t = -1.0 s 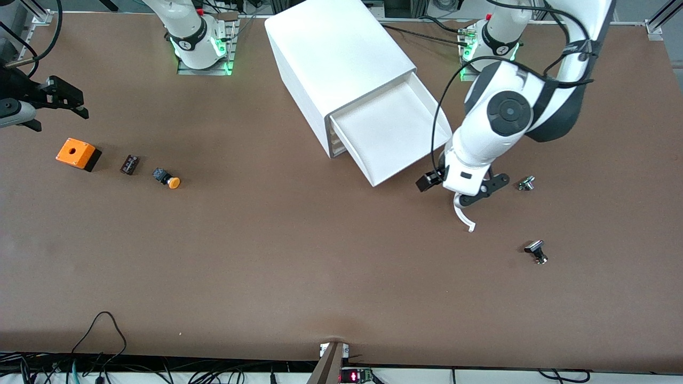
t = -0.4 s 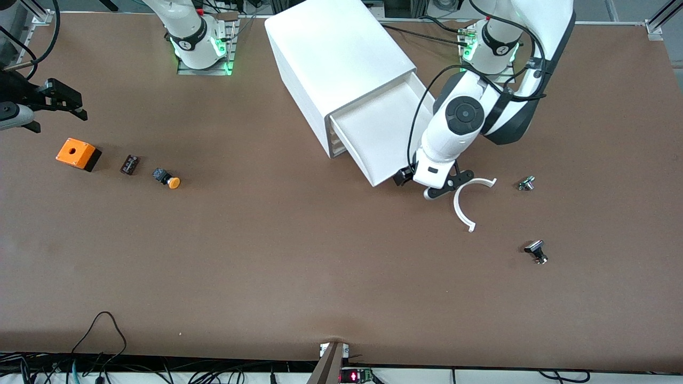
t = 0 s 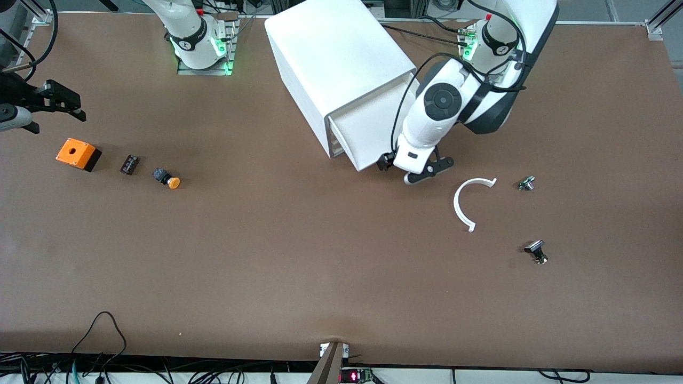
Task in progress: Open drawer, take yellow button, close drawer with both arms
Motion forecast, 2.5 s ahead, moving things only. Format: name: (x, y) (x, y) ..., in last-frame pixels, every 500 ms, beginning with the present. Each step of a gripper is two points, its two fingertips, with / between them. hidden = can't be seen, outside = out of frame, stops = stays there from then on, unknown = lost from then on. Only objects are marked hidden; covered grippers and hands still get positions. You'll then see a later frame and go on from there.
white drawer: (376, 111) (355, 87) (351, 83) stops
robot's left gripper: (385, 167)/(412, 156) (370, 143)/(398, 133) (357, 125)/(385, 116) (355, 121)/(382, 112) (410, 155)/(439, 147) (512, 156)/(548, 152)

